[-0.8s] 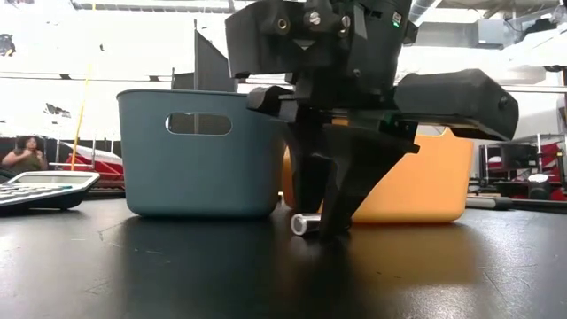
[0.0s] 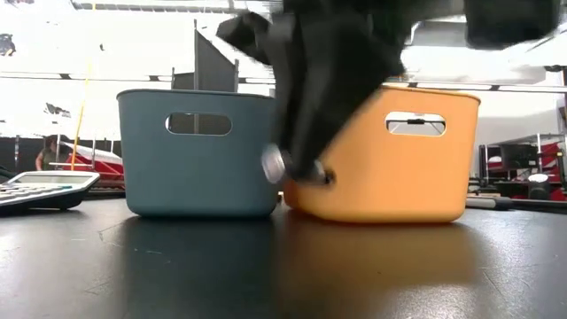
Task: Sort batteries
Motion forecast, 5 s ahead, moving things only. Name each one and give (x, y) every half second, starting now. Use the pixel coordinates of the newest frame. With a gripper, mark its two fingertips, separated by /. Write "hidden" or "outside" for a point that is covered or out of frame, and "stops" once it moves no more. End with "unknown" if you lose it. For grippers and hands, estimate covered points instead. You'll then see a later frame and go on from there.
left gripper: outside outside outside outside (146, 10)/(143, 12) (145, 32)/(142, 34) (144, 59)/(140, 62) (142, 67)/(138, 70) stops
right gripper: (300, 180)/(284, 175) (319, 124)/(312, 122) (338, 69)/(340, 69) outside (416, 5)/(420, 9) (424, 33)/(427, 36) (433, 67)/(437, 70) (439, 80)/(443, 82) (449, 76)/(453, 79) stops

